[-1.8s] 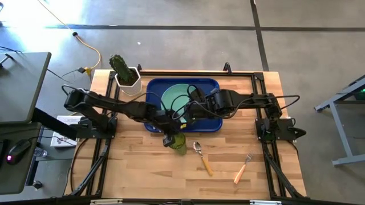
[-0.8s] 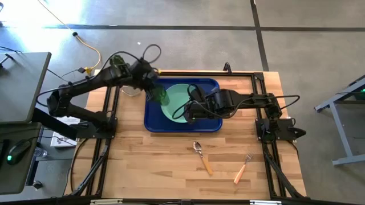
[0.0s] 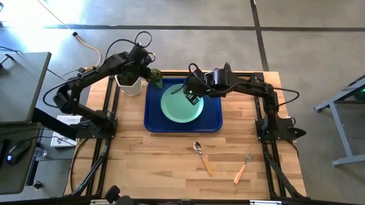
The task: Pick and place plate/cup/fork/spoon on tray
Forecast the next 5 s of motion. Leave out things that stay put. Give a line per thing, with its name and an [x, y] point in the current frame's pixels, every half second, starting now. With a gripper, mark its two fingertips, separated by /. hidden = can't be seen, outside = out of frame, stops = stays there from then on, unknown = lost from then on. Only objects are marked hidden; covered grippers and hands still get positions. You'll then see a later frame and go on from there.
robot's left gripper: [150, 73]/[150, 73] [150, 78]/[150, 78] [150, 78]/[151, 79] [150, 77]/[152, 78] [148, 73]/[150, 74] [148, 71]/[150, 72] [152, 73]/[154, 75] [157, 83]/[158, 86] [160, 91]/[160, 94] [161, 95]/[161, 98] [161, 95]/[161, 98]
robot's right gripper: [198, 86]/[202, 83] [199, 85]/[203, 81] [199, 85]/[203, 81] [199, 85]/[203, 81] [199, 86]/[202, 83] [196, 101]/[199, 97] [197, 124]/[201, 121] [198, 144]/[202, 142] [200, 154]/[206, 151] [199, 158]/[206, 156] [201, 161]/[207, 158]

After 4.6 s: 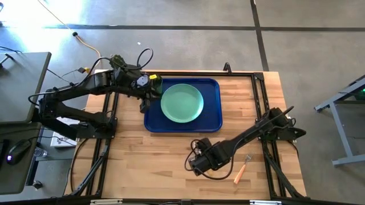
spoon with orange handle: [203, 158] [203, 158] [203, 158] hidden hidden hidden hidden hidden [196, 134] [202, 118] [209, 97]
robot's right gripper: [199, 159]/[205, 156] [201, 161]/[207, 158] [201, 159]/[207, 157] [200, 161]/[205, 159] [203, 159]/[204, 159] [203, 159]/[203, 159] [200, 156]/[201, 156] [194, 151]/[195, 151] [193, 140]/[193, 139] [199, 116]/[200, 116] [208, 97]/[209, 97]

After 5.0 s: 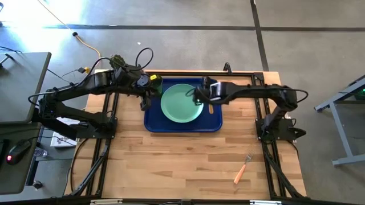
spoon with orange handle: [209, 97] [210, 99] [208, 103] [207, 106] stops
robot's left gripper: [158, 91]/[159, 93] [156, 87]/[157, 89] [155, 84]/[156, 86] stops
robot's right gripper: [208, 97]/[209, 97] [209, 98]/[210, 98] [207, 104]/[208, 104] [206, 109]/[206, 109] [206, 109]/[207, 109] [206, 109]/[208, 109] [205, 109]/[209, 109] [204, 110]/[208, 110] [203, 118]/[207, 119] [204, 135]/[208, 135] [216, 149]/[220, 150]

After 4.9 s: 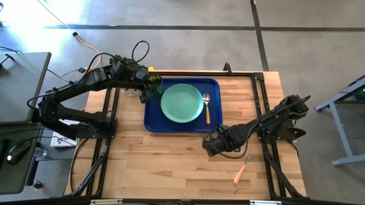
robot's right gripper: [213, 146]/[217, 147] [224, 155]/[229, 155] [224, 161]/[229, 160] [230, 164]/[235, 165] [242, 167]/[247, 166] [244, 169]/[249, 170] [242, 169]/[246, 169] [240, 171]/[245, 171] [238, 173]/[243, 173] [238, 174]/[243, 175] [240, 176]/[242, 176]

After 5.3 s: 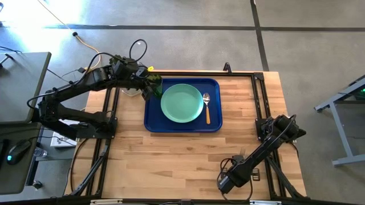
fork with orange handle: [240, 166] [239, 165] [236, 165] [231, 163] [227, 162] [220, 159] [218, 158] [218, 157] [218, 158] [215, 156] [207, 153]
robot's right gripper: [241, 177]/[242, 177] [240, 176]/[241, 176] [235, 175]/[237, 175] [232, 173]/[233, 173] [225, 169]/[227, 169] [222, 164]/[223, 164] [215, 161]/[220, 161] [215, 162]/[221, 162] [217, 165]/[222, 165] [219, 165]/[220, 165] [206, 162]/[207, 162]

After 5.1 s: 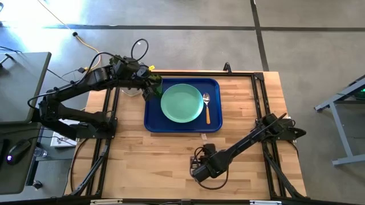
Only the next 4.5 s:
fork with orange handle: [205, 153] [192, 151] [180, 148] [177, 146] [171, 140] [160, 134] [153, 136] [150, 136] [148, 134] [147, 132]
robot's left gripper: [156, 82]/[157, 84] [158, 87]/[159, 89] [157, 98]/[157, 100] [157, 98]/[157, 101] [157, 104]/[156, 107] [159, 110]/[156, 115] [157, 119]/[151, 124] [155, 123]/[149, 127] [153, 125]/[145, 129] [152, 125]/[147, 128]
robot's right gripper: [204, 161]/[205, 161] [191, 159]/[192, 159] [177, 156]/[178, 156] [174, 154]/[175, 154] [168, 147]/[169, 147] [158, 144]/[158, 143] [151, 148]/[151, 147] [149, 148]/[149, 147] [147, 145]/[147, 144] [147, 142]/[147, 141]

